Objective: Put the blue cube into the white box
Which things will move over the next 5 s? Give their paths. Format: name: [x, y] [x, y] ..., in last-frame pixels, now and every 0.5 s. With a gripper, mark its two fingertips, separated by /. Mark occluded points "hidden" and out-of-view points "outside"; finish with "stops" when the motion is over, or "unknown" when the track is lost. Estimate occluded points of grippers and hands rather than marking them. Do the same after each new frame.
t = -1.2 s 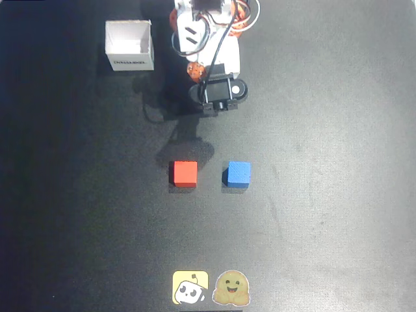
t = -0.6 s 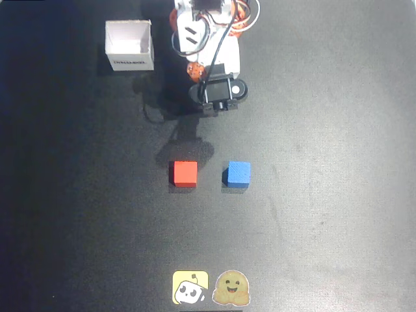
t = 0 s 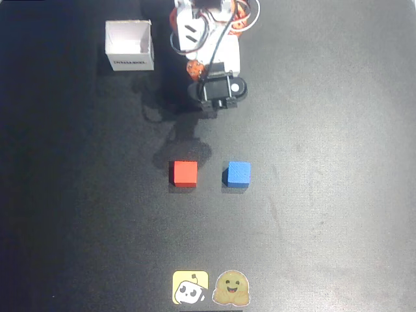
blue cube: [239, 175] hidden hidden hidden hidden [238, 172] [237, 166] [237, 160] [169, 98] [147, 59] [134, 38]
gripper: [213, 112]/[213, 112] [214, 116]/[214, 116] [223, 154]/[223, 154] [237, 180]/[237, 180] [247, 188]/[246, 168] [253, 193]/[251, 173] [252, 194]/[252, 183] [245, 177]/[248, 165] [162, 111]/[174, 104] [111, 42]/[125, 40] [111, 40]/[126, 36]

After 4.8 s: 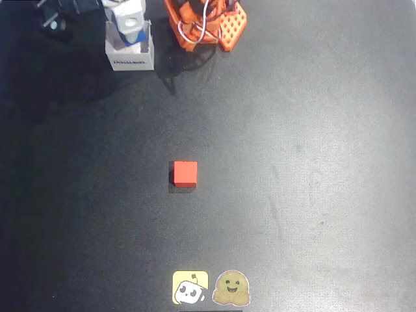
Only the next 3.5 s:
blue cube: [133, 35] [136, 44] stops
gripper: [112, 38]/[126, 35] [108, 42]/[134, 35] [93, 80]/[93, 80] [207, 141]/[207, 141] [211, 117]/[211, 117] [210, 119]/[210, 119] [210, 118]/[210, 118] [210, 112]/[210, 112]

